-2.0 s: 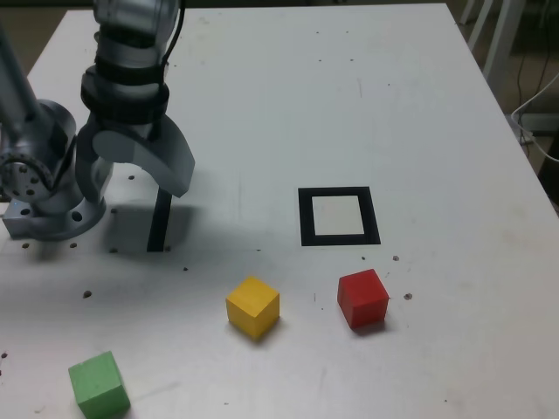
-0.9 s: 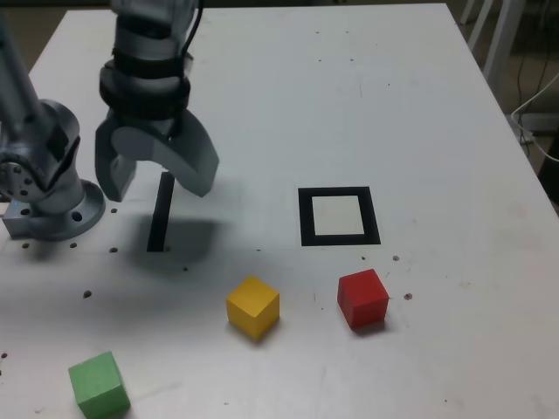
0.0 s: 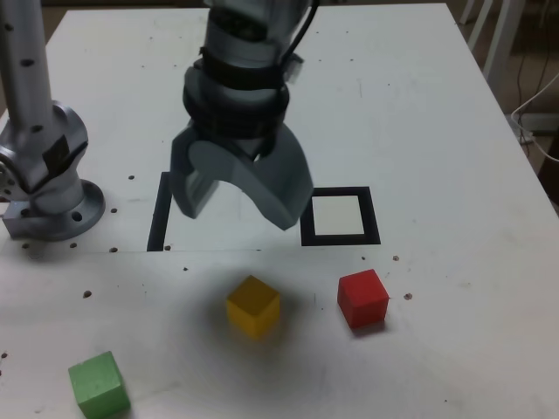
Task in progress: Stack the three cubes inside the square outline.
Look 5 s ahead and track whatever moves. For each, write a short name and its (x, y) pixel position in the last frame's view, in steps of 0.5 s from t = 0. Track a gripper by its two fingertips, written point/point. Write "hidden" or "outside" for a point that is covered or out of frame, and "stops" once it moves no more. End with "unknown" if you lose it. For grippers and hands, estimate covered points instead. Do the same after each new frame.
red cube: (362, 299) (362, 299) (362, 299) (362, 299) hidden (362, 299) (362, 299) (359, 295) (350, 278) (352, 251) (342, 210)
gripper: (290, 243)/(207, 204) (318, 285)/(244, 227) (332, 296)/(271, 226) (368, 335)/(310, 257) (388, 349)/(331, 270) (394, 343)/(340, 269) (382, 345)/(337, 281) (357, 316)/(336, 288) (347, 309)/(330, 284) (358, 276)/(338, 253) (356, 224)/(331, 208)

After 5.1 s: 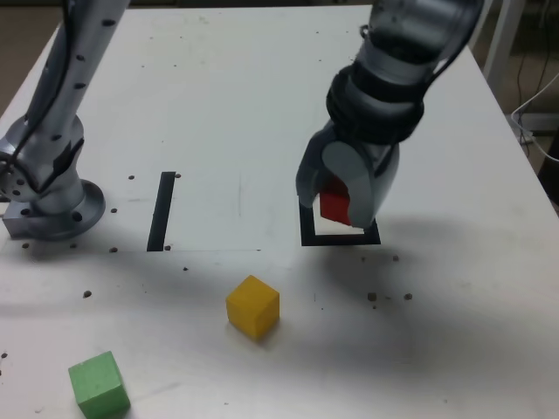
red cube: (340, 202) (327, 200) (330, 201) (333, 201) stops
gripper: (351, 218)/(326, 203) (337, 218)/(311, 208) (341, 216)/(316, 208) (352, 220)/(316, 210) (382, 225)/(311, 204) (370, 196)/(298, 176) (333, 228)/(258, 189) (279, 293)/(208, 237) (275, 340)/(208, 278) (263, 365)/(210, 310) (230, 337)/(212, 318)

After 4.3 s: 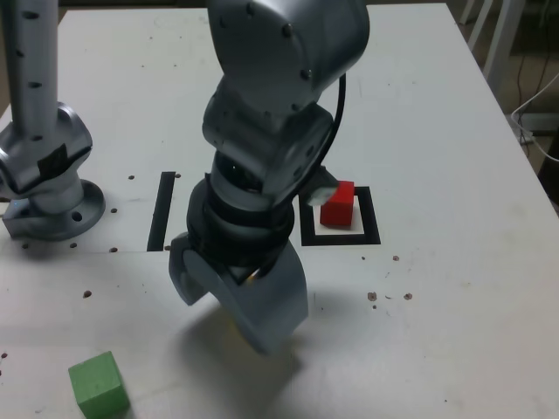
yellow cube: (252, 306) hidden hidden hidden (272, 181) (304, 167) (331, 158) (338, 167) (340, 173) (340, 176) (342, 178)
gripper: (271, 357)/(209, 295) (239, 347)/(210, 316) (234, 338)/(216, 319) (230, 314)/(211, 295) (273, 214)/(250, 200) (321, 183)/(296, 175) (334, 190)/(310, 183) (343, 197)/(319, 190) (346, 203)/(322, 196) (354, 209)/(321, 199) (384, 218)/(317, 195)

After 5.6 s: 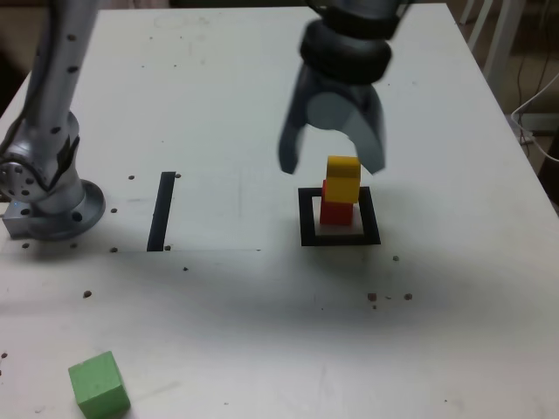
gripper: (372, 185)/(292, 161) (279, 189)/(195, 158) (195, 225)/(102, 193) (182, 265)/(90, 224) (106, 328)/(37, 259) (95, 349)/(39, 271) (91, 407)/(44, 315) outside/(54, 347) outside/(73, 364) outside/(74, 380) (92, 411)/(80, 383)

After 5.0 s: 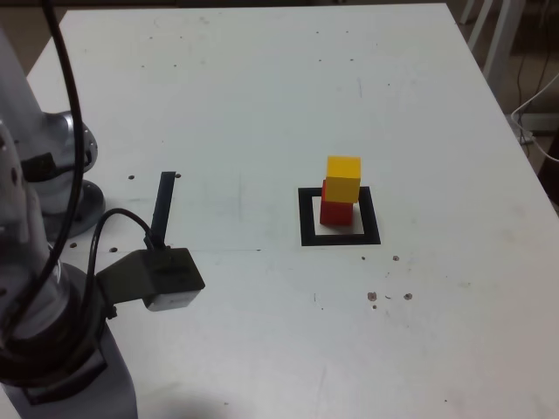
green cube: hidden hidden hidden hidden hidden (322, 157) (330, 153) (338, 150) (342, 149) stops
gripper: (92, 411)/(80, 383) (90, 412)/(79, 384) (108, 372)/(93, 345) (206, 258)/(181, 240) (276, 204)/(248, 194) (333, 177)/(306, 171) (349, 167)/(323, 162) (352, 168)/(326, 162) (356, 170)/(328, 163) (400, 178)/(325, 159) (371, 141)/(287, 123)

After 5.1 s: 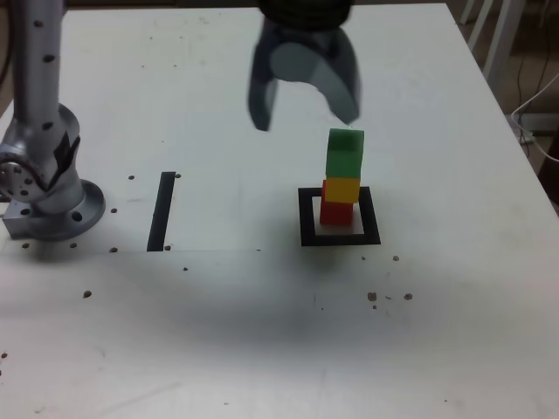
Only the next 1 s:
gripper: (352, 134)/(267, 116) (247, 142)/(164, 121) (200, 195)/(122, 175)

